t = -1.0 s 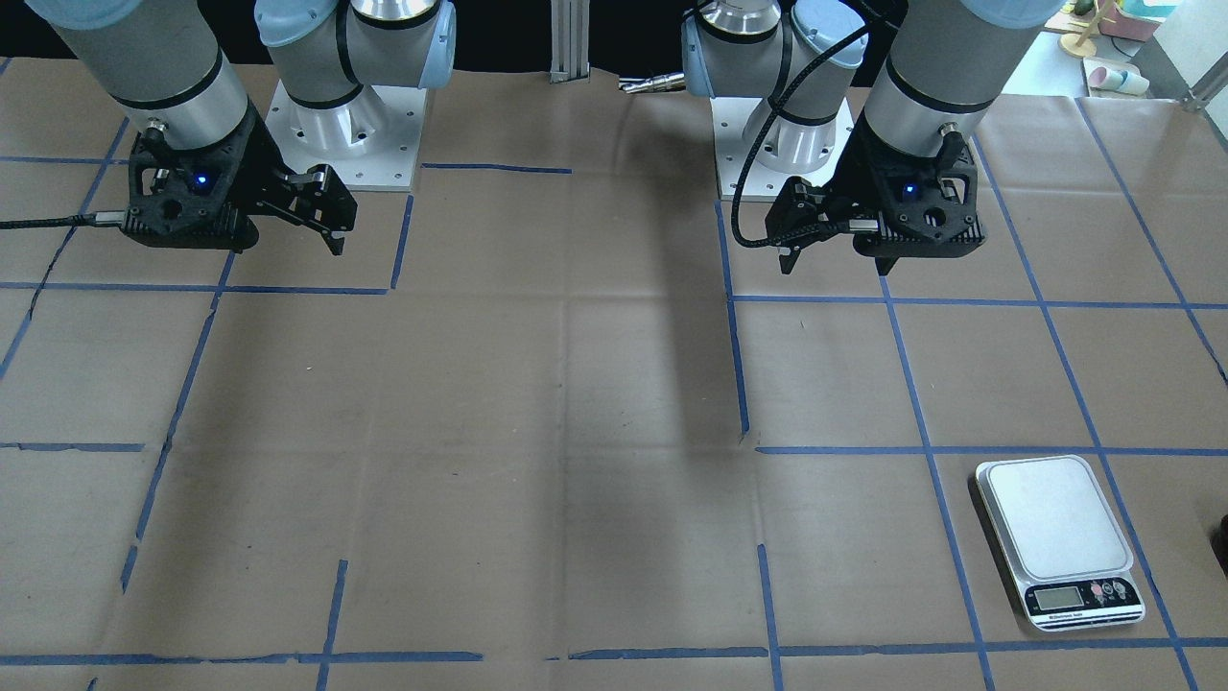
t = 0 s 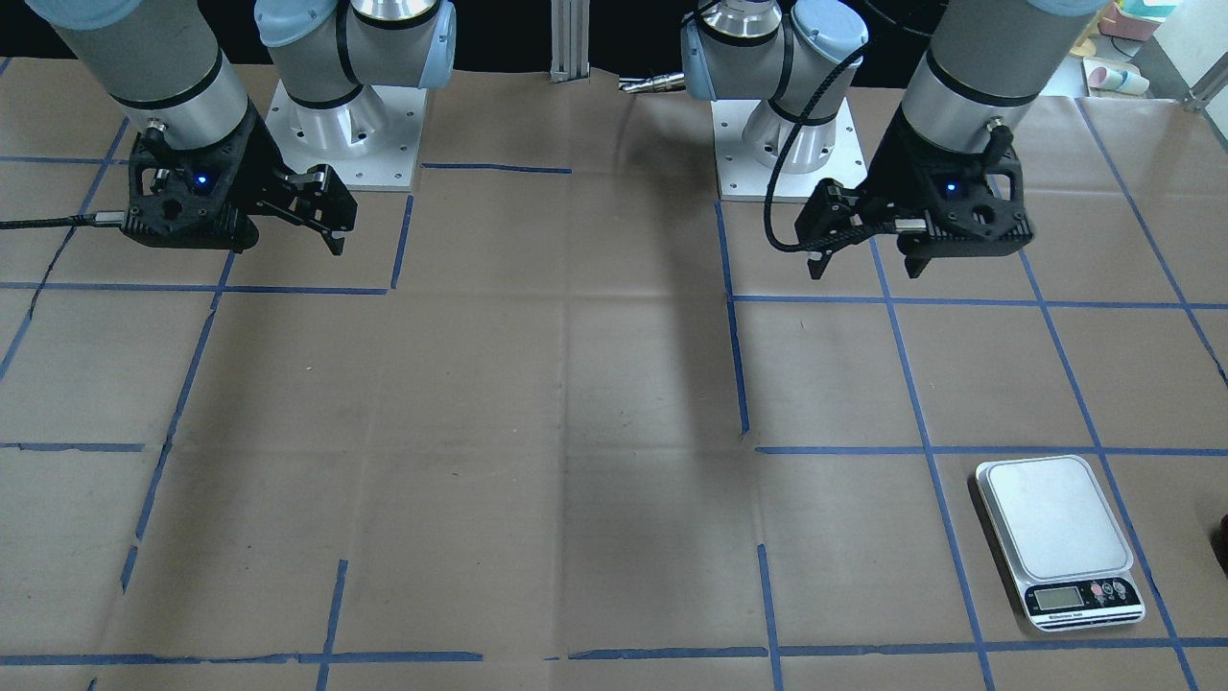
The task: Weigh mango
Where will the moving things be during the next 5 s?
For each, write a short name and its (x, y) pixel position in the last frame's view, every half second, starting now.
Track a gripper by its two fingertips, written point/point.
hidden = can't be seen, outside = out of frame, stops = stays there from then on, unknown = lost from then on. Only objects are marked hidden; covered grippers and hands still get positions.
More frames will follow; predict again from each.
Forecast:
robot's left gripper: (906, 274)/(819, 275) (1077, 312)/(996, 320) outside/(1210, 422) outside outside outside/(1222, 557) outside outside (1153, 493)/(1107, 497) (1085, 503)/(1040, 507) (1115, 509)/(1051, 515)

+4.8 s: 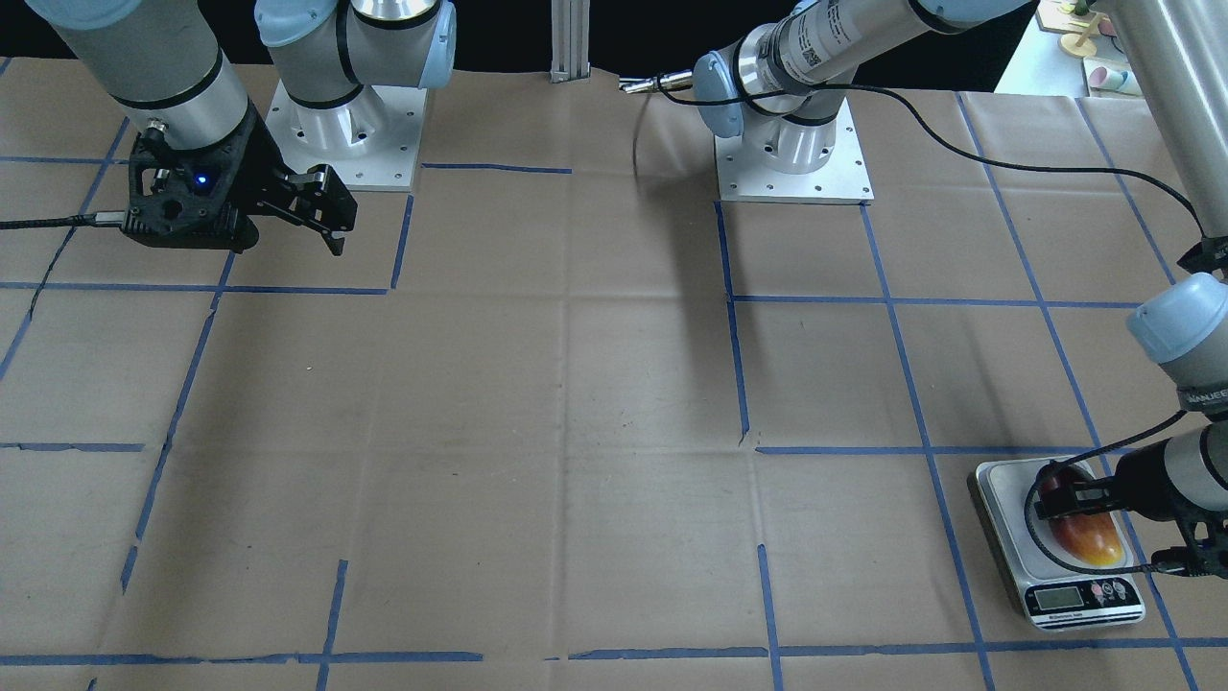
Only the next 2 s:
robot's left gripper: (1085, 508)/(1040, 512) (1146, 490)/(1076, 499) (1075, 392)/(998, 408) (919, 313)/(835, 329) (864, 284)/(778, 292)

